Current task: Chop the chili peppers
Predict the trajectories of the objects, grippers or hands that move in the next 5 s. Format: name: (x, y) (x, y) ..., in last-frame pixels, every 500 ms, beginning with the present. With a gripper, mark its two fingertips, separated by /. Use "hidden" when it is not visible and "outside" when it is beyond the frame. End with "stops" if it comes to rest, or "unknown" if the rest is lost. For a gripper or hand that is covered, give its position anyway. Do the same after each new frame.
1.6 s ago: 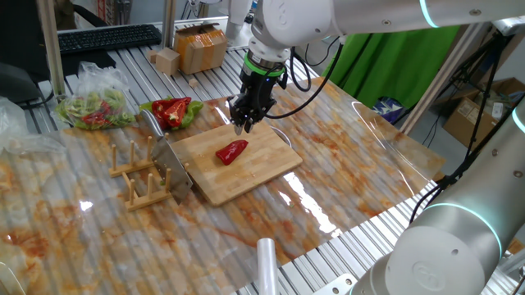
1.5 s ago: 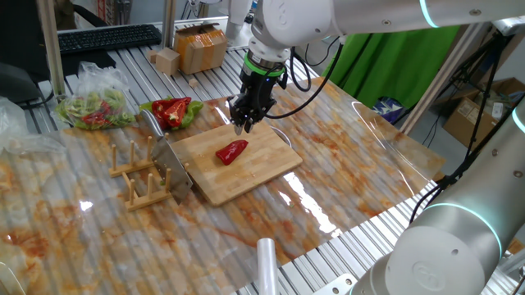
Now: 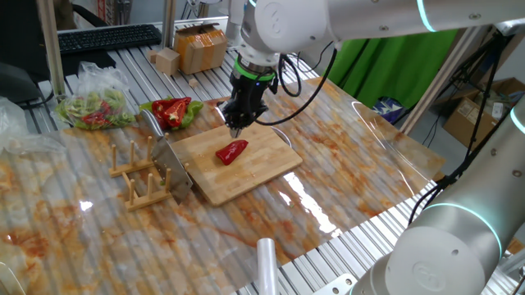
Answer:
gripper: (233, 136)/(233, 136) (229, 138)/(229, 138) (225, 140)/(225, 140) (217, 141)/(220, 141) (198, 139)/(217, 141) (180, 139)/(210, 141) (172, 138)/(202, 140) stops

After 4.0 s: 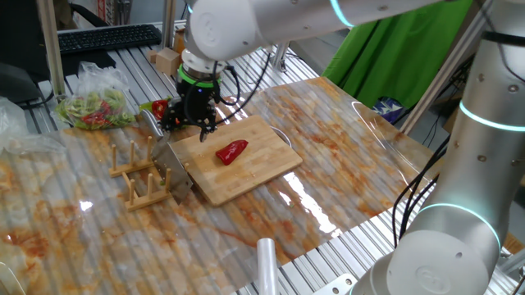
gripper: (168, 140)/(199, 141) (169, 141)/(200, 141) (169, 140)/(199, 142) (165, 138)/(203, 140) (169, 140)/(199, 142) (168, 139)/(199, 143) (165, 145)/(187, 147) (161, 151)/(183, 153) (157, 156)/(179, 159) (155, 159)/(177, 161) (153, 159)/(174, 162)

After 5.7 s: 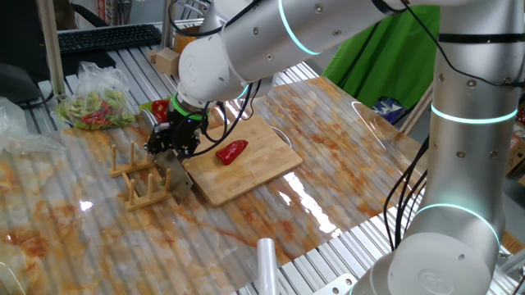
gripper: (152, 162)/(174, 164) (151, 164)/(172, 167) (151, 166)/(172, 167) (153, 167)/(167, 168) (155, 168)/(163, 168) (157, 167)/(158, 167) (154, 166)/(155, 166) (153, 163)/(154, 163) (153, 165)/(154, 165) (153, 165)/(153, 165) (148, 165)/(160, 164)

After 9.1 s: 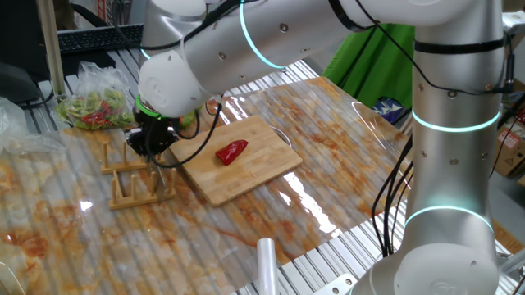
steel cleaver: (155, 162) (157, 156) (159, 149) (165, 138) (180, 126) (195, 118) (212, 118) (213, 119) stops
gripper: (147, 162)/(147, 162) (148, 156)/(149, 156) (151, 147)/(151, 147) (156, 138)/(156, 138) (171, 125)/(172, 125) (186, 116)/(186, 116) (200, 117)/(200, 117) (206, 118)/(206, 118) stops

